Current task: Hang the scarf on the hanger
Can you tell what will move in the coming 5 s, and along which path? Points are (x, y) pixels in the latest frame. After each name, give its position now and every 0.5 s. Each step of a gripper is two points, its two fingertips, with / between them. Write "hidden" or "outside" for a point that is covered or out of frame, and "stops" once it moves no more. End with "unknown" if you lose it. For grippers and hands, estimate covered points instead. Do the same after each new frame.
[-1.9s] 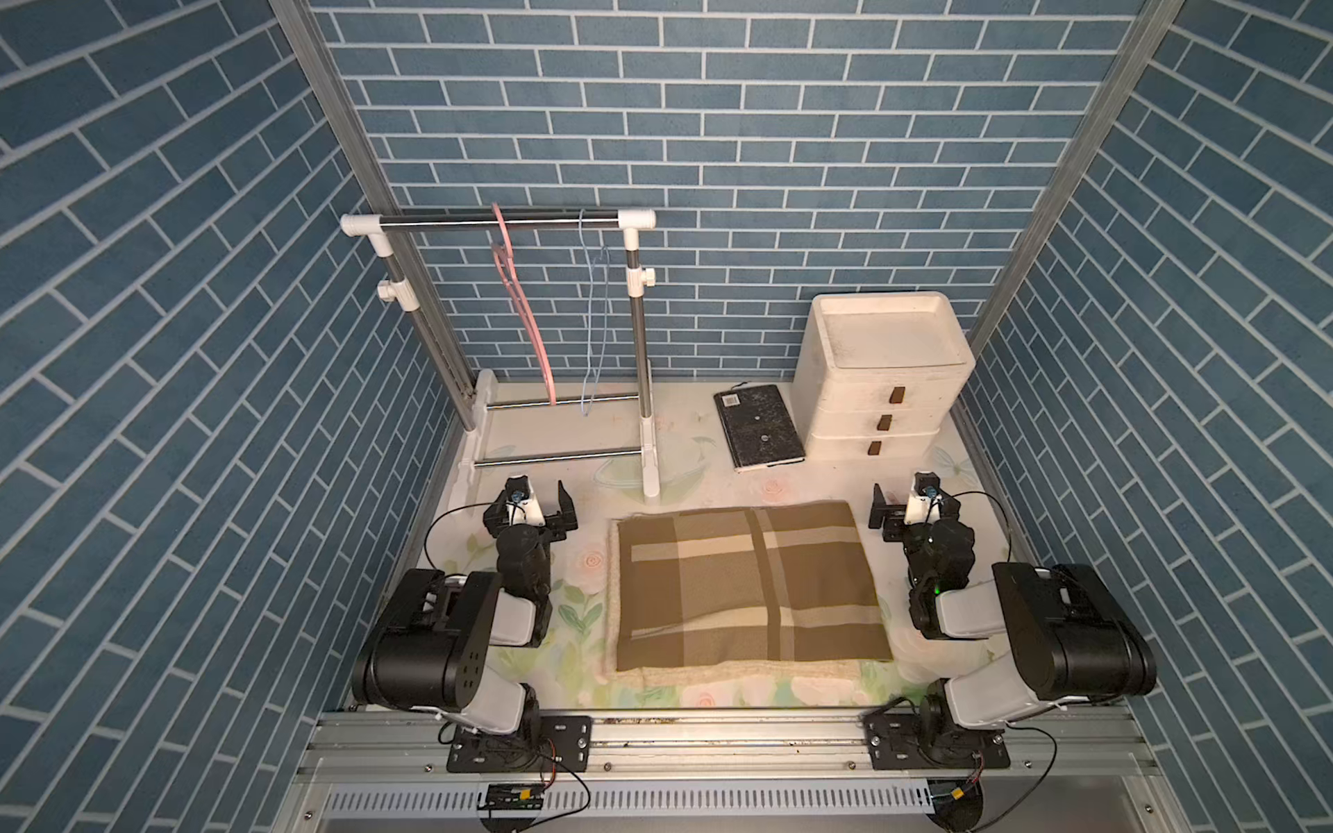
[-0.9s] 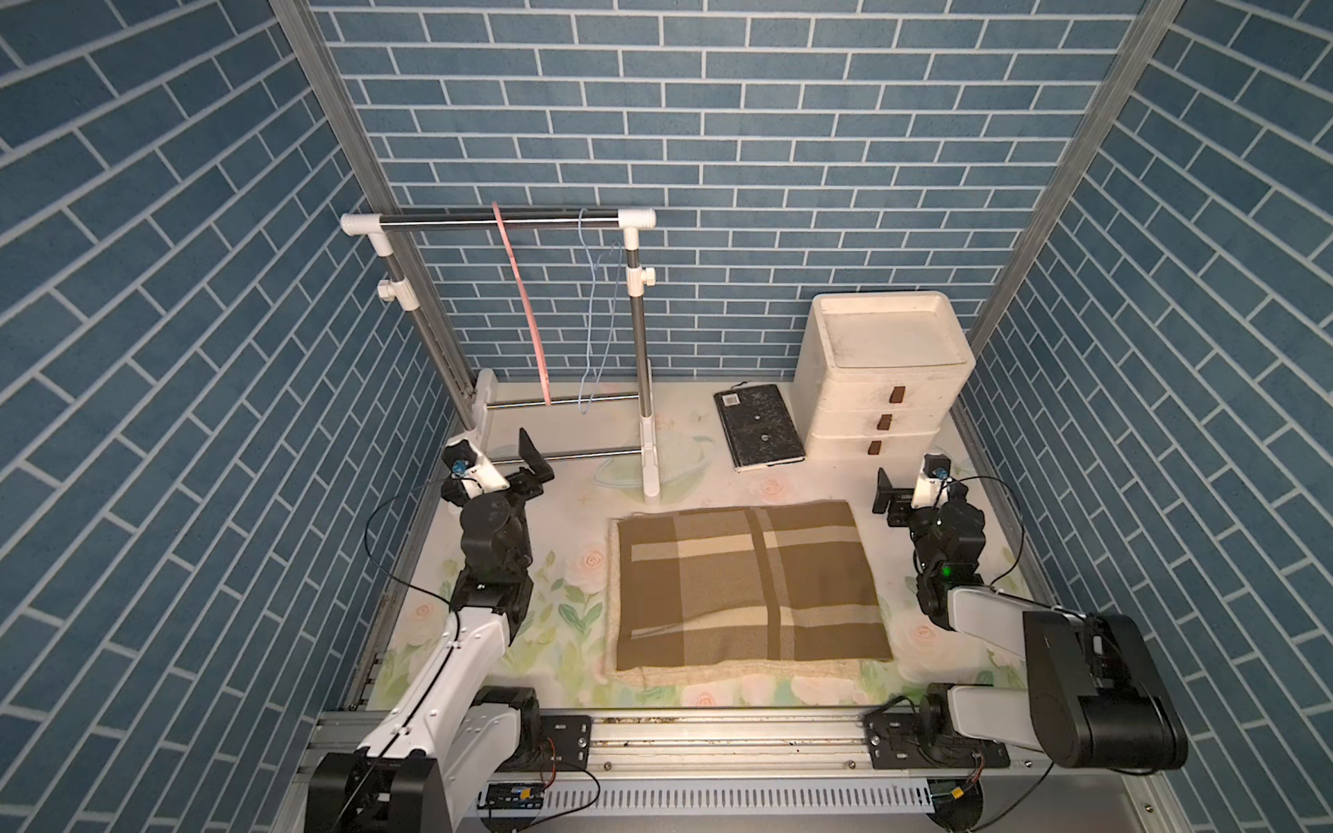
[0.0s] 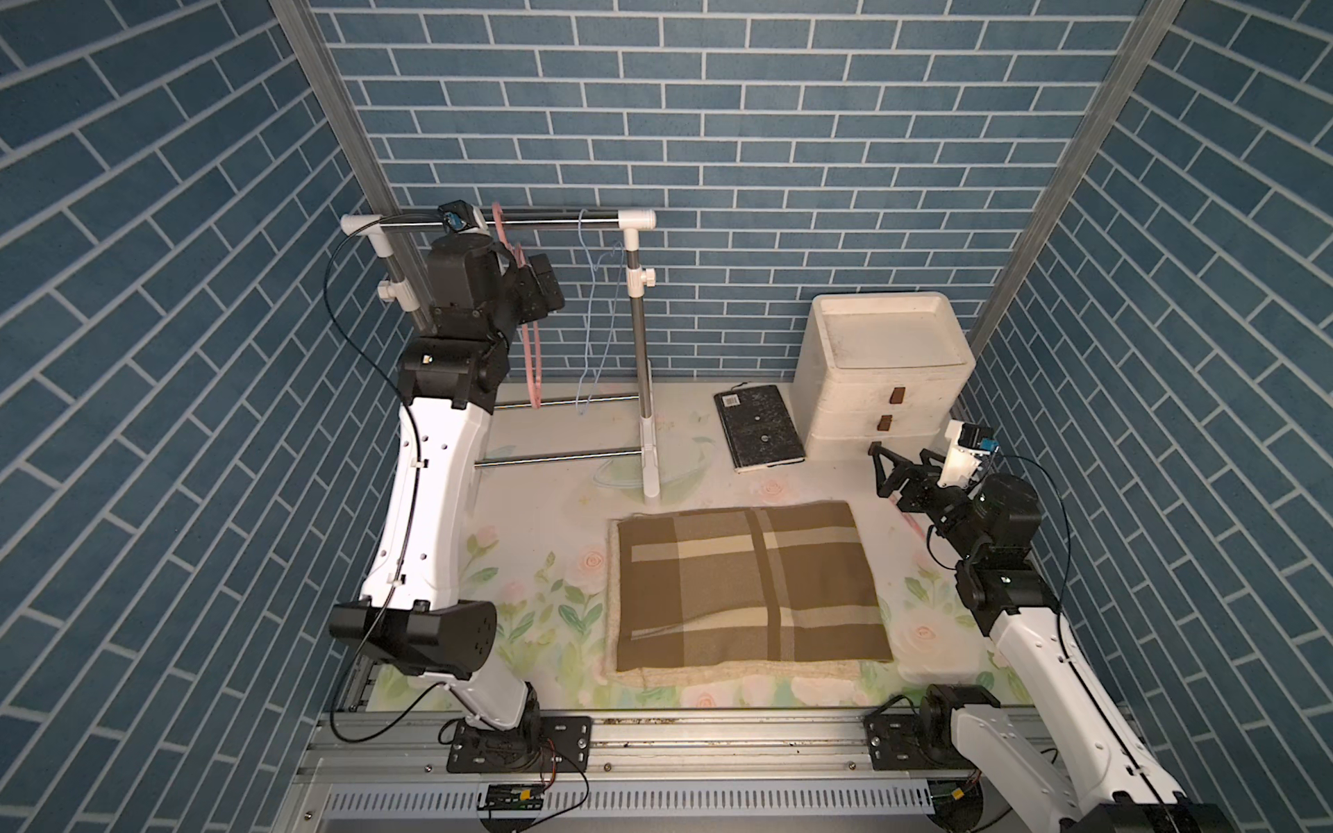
pink plastic hanger: (523, 310) (523, 310) (521, 311) (513, 324) (506, 381) (536, 412) (572, 435) (598, 442) (681, 471) (679, 500) (665, 525)
brown plaid scarf: (746, 587) (746, 587) (746, 587) (746, 587) (746, 587) (746, 587) (746, 587) (746, 587) (721, 587) stops
robot's left gripper: (479, 283)/(542, 265) (505, 306)/(544, 299) (520, 306)/(525, 305) (502, 315)/(508, 314) (496, 392)/(501, 392) (528, 444)/(533, 444) (559, 472)/(563, 472) (579, 471)/(582, 471) (663, 488)/(667, 489) (670, 514)/(673, 514) (654, 538)/(658, 537)
robot's right gripper: (875, 448)/(919, 452) (871, 452)/(915, 458) (869, 457)/(912, 463) (867, 460)/(911, 467) (863, 466)/(905, 472) (840, 500)/(877, 506) (810, 561)/(850, 565) (800, 584)/(841, 588) (766, 582)/(803, 581) (784, 550)/(820, 555) (744, 526)/(770, 528)

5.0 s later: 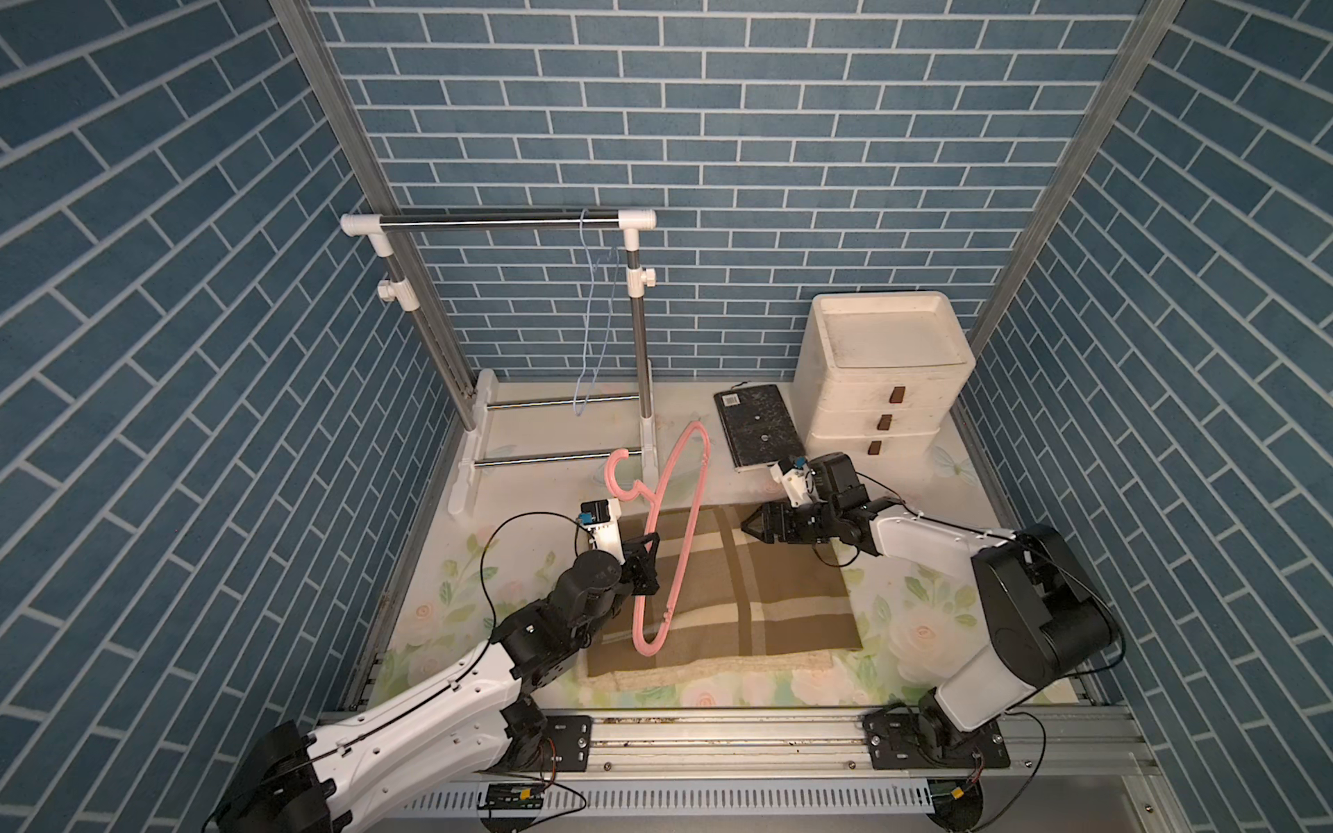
pink plastic hanger: (664, 527) (677, 539) (683, 550) (685, 554) (685, 554) (687, 554) stops
brown plaid scarf: (719, 587) (731, 585) (733, 585) (733, 585) (733, 585) (733, 583) (733, 581) (724, 581) (696, 581) (674, 584) (677, 577)
robot's left gripper: (654, 538)/(658, 537) (667, 544)/(670, 544) (675, 554)/(678, 554) (675, 557)/(679, 557) (676, 557)/(679, 557) (677, 557)/(681, 557) (678, 557)/(682, 557) stops
robot's right gripper: (743, 527)/(769, 528) (769, 531)/(798, 537) (803, 513)/(836, 523) (824, 572)/(864, 589) (812, 568)/(838, 585) (807, 563)/(823, 576) (805, 543)/(818, 553) (803, 569)/(804, 570) (739, 550)/(740, 552) (671, 535)/(672, 536) (707, 518)/(715, 532)

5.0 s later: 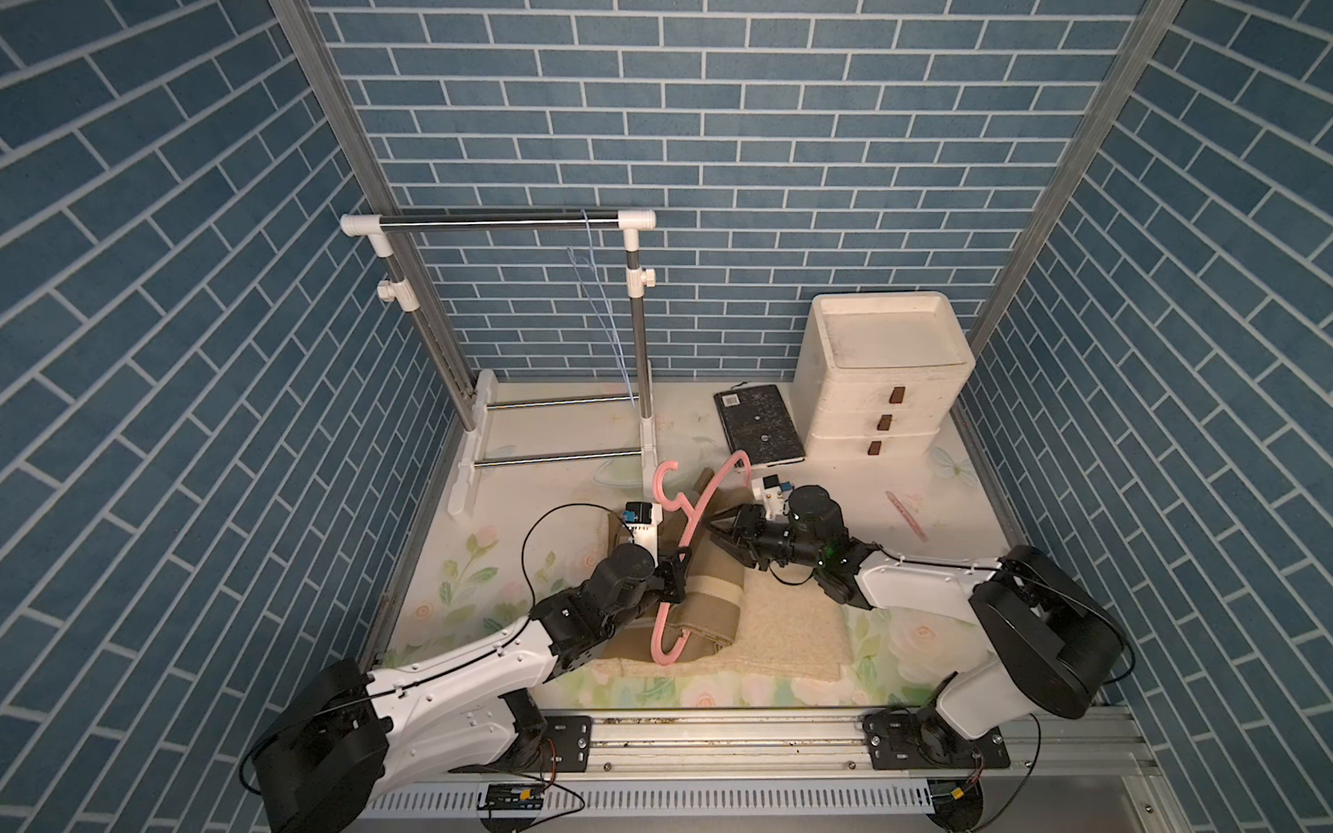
pink plastic hanger: (696, 548) (694, 549) (695, 552) (699, 554) (698, 553) (696, 551) (694, 550) (696, 553) (702, 555) (708, 557) (722, 527)
robot's left gripper: (687, 551)/(691, 552) (686, 553)/(690, 554) (684, 554)/(688, 554) (638, 539)/(662, 538) (617, 537)/(642, 528) (646, 533)/(669, 528) (664, 550)/(670, 549) (645, 531)/(647, 530) (611, 567)/(613, 567) (606, 584)/(608, 583) (589, 541)/(614, 532)
robot's right gripper: (703, 521)/(711, 536) (705, 488)/(718, 513) (685, 505)/(689, 512) (697, 508)/(700, 514) (693, 507)/(696, 512) (690, 510)/(693, 515) (685, 512)/(687, 516) (685, 518)/(687, 523) (695, 522)/(697, 526) (701, 523)/(703, 527) (701, 494)/(702, 500)

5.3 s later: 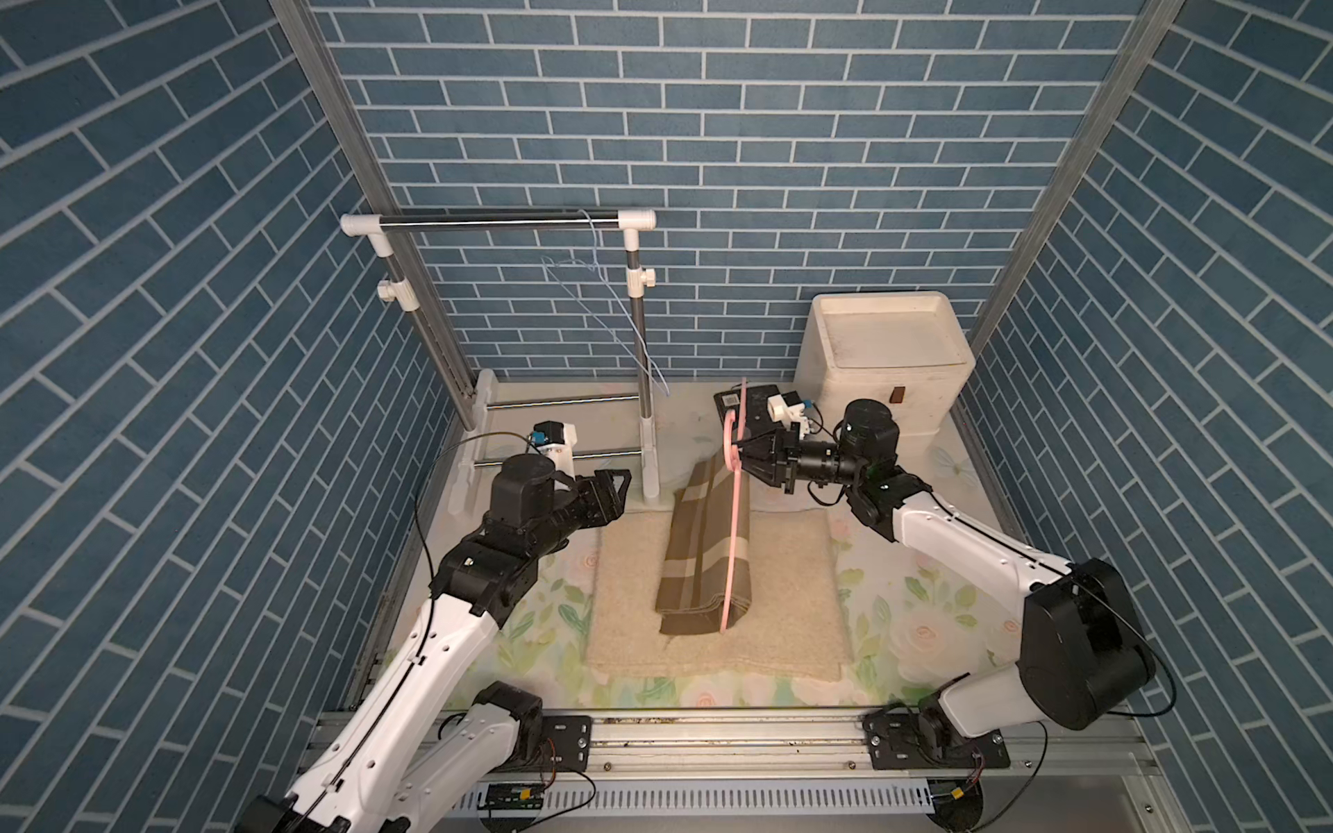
pink plastic hanger: (735, 494) (775, 460) (775, 453) (784, 439) (736, 436) (655, 431) (571, 422) (515, 421) (492, 428) (477, 430) (480, 393)
thin light blue wire hanger: (606, 308) (604, 308) (604, 308) (604, 308) (604, 308) (599, 309) (583, 307) stops
brown plaid scarf: (706, 548) (762, 519) (761, 517) (773, 504) (746, 493) (676, 480) (597, 466) (549, 462) (525, 473) (501, 488) (512, 457)
robot's left gripper: (598, 481)/(629, 475) (723, 456)/(759, 466) (759, 475)/(781, 483) (754, 476)/(767, 482) (725, 479)/(729, 481) (628, 483)/(633, 484) (563, 470)/(568, 470) (517, 481)/(523, 480) (516, 482)/(522, 481) (492, 469)/(497, 468) (491, 434)/(497, 434)
robot's right gripper: (728, 448)/(728, 454) (781, 412)/(781, 419) (786, 404)/(786, 411) (795, 393)/(794, 400) (795, 388)/(796, 402) (815, 376)/(819, 389) (824, 386)/(832, 399) (824, 392)/(833, 404) (821, 399)/(831, 412) stops

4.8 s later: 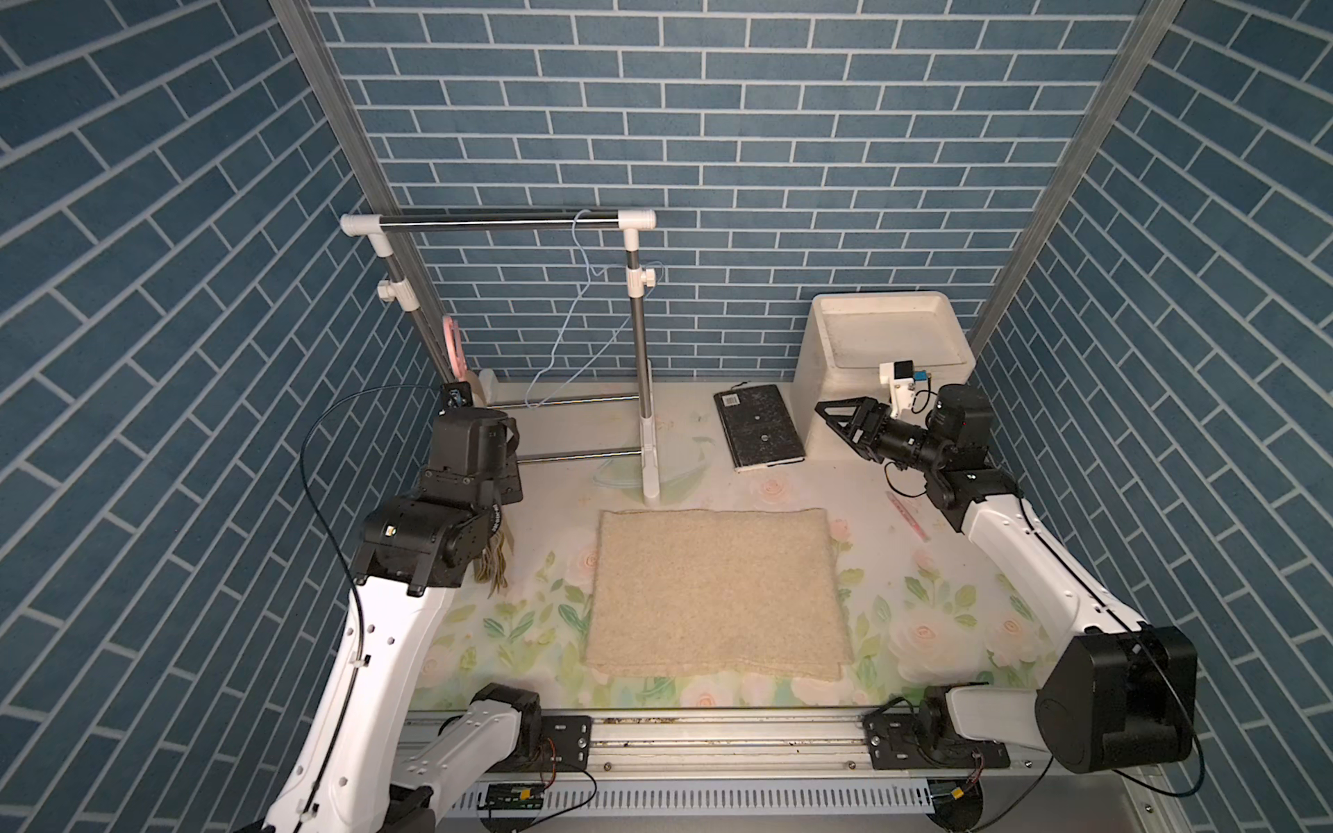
pink plastic hanger: (469, 431) (492, 349) (466, 316) (459, 309) stops
thin light blue wire hanger: (581, 308) (581, 310) (583, 310) (585, 310) (581, 310) (583, 310) (583, 310) (582, 310) (576, 309) (568, 315) (556, 396)
brown plaid scarf: (487, 496) (540, 414) (487, 377) (499, 375) (488, 375) stops
robot's left gripper: (475, 460)/(480, 459) (486, 383)/(491, 384) (457, 345)/(462, 346) (449, 338)/(454, 338) (434, 337)/(449, 336) (408, 362)/(453, 356) (527, 344)/(567, 348) (571, 317)/(593, 320) (587, 290)/(589, 290) (572, 287)/(575, 288) (555, 381)/(558, 381)
robot's right gripper: (818, 406)/(828, 419) (816, 407)/(826, 420) (816, 407)/(825, 419) (816, 407)/(825, 420) (816, 410)/(827, 424) (816, 419)/(830, 432) (816, 419)/(831, 431) (816, 419)/(831, 431) (816, 419)/(831, 431) (816, 423)/(830, 435) (823, 445)/(840, 457)

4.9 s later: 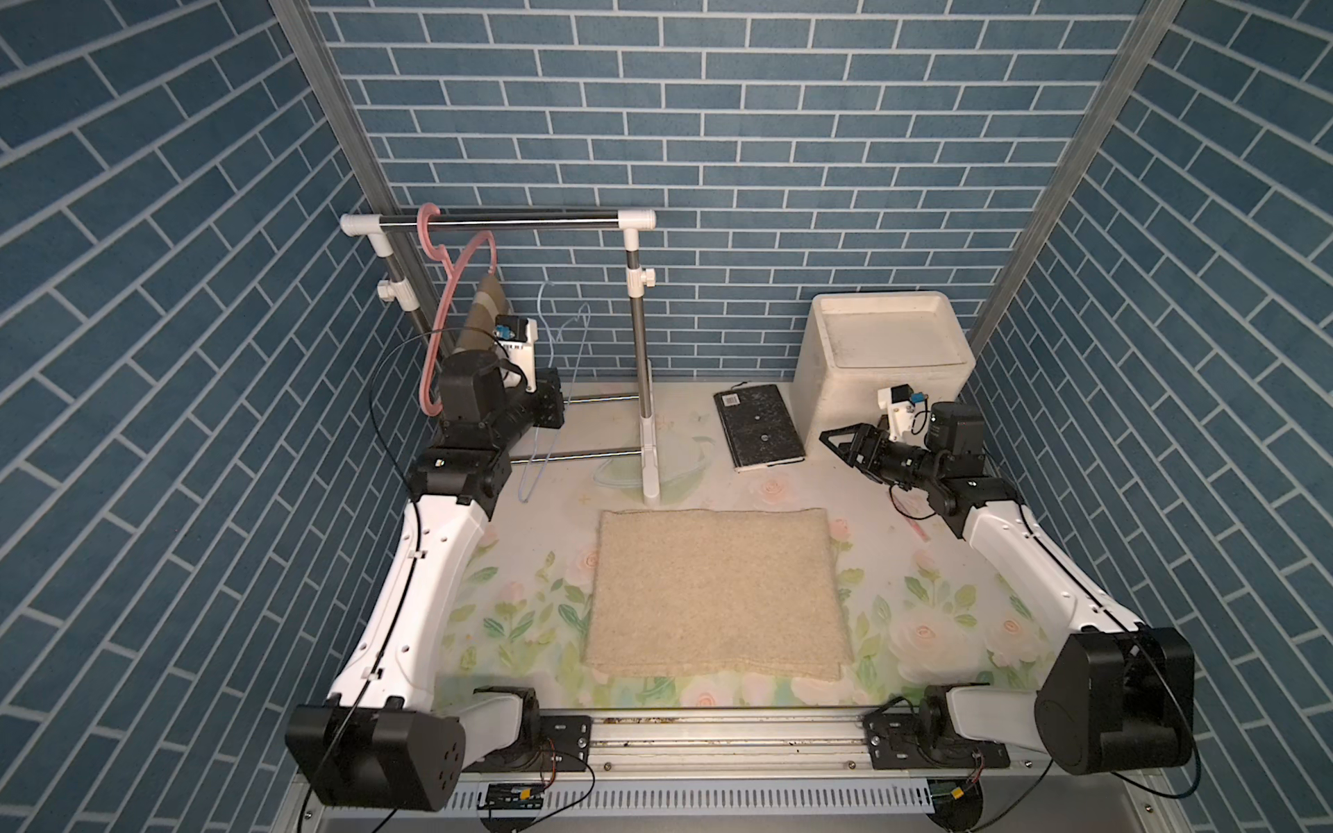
thin light blue wire hanger: (548, 383) (612, 478) (664, 528) (704, 565) stops
plain beige scarf: (716, 594) (716, 594) (716, 594) (715, 593) (709, 592) (680, 591) stops
robot's left gripper: (554, 371)/(556, 372) (611, 460)/(613, 461) (685, 536)/(687, 536) (699, 549)/(701, 549) stops
robot's right gripper: (822, 436)/(839, 448) (822, 517)/(843, 529) (813, 569)/(836, 581) (811, 593)/(830, 604) (793, 589)/(794, 590) (714, 546)/(715, 547) (677, 568)/(678, 570) (711, 537)/(720, 554) (715, 550)/(716, 551) (673, 558)/(674, 559) (691, 545)/(700, 556)

